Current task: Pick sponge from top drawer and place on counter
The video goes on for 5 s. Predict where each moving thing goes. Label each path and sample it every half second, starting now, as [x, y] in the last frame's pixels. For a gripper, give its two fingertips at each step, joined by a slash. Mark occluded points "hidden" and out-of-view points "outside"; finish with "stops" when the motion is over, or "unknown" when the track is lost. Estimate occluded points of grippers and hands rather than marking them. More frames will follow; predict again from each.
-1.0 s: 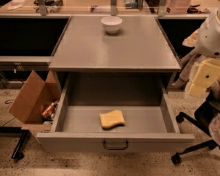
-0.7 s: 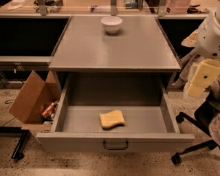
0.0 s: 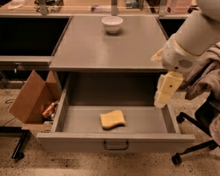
yellow sponge: [112, 119] [112, 119] [112, 119] [112, 119] [112, 119] [112, 119] [112, 119] [112, 119] [112, 119] [117, 116] [128, 107]
robot gripper: [158, 106]/[152, 59] [142, 120]/[137, 76] [134, 124]/[129, 83] [130, 125]/[125, 85] [126, 127]/[122, 90] [121, 129]/[119, 95] [120, 133]/[118, 101] [118, 132]/[117, 106] [115, 125]/[115, 110] [120, 122]/[120, 107] [130, 115]/[131, 99]

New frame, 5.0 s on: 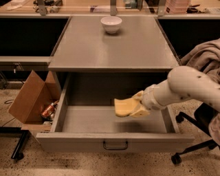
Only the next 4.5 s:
yellow sponge: [128, 107] [135, 99] [135, 94] [142, 67] [142, 44] [140, 40] [137, 42] [137, 44] [135, 45] [133, 53]
robot gripper: [130, 115]/[131, 99] [137, 108]/[138, 90] [137, 102]/[139, 86] [142, 76]/[147, 61] [141, 53]/[150, 41] [138, 48]/[148, 37] [135, 50]/[144, 41] [135, 52]/[144, 43] [133, 53]/[143, 44] [131, 56]/[147, 42]

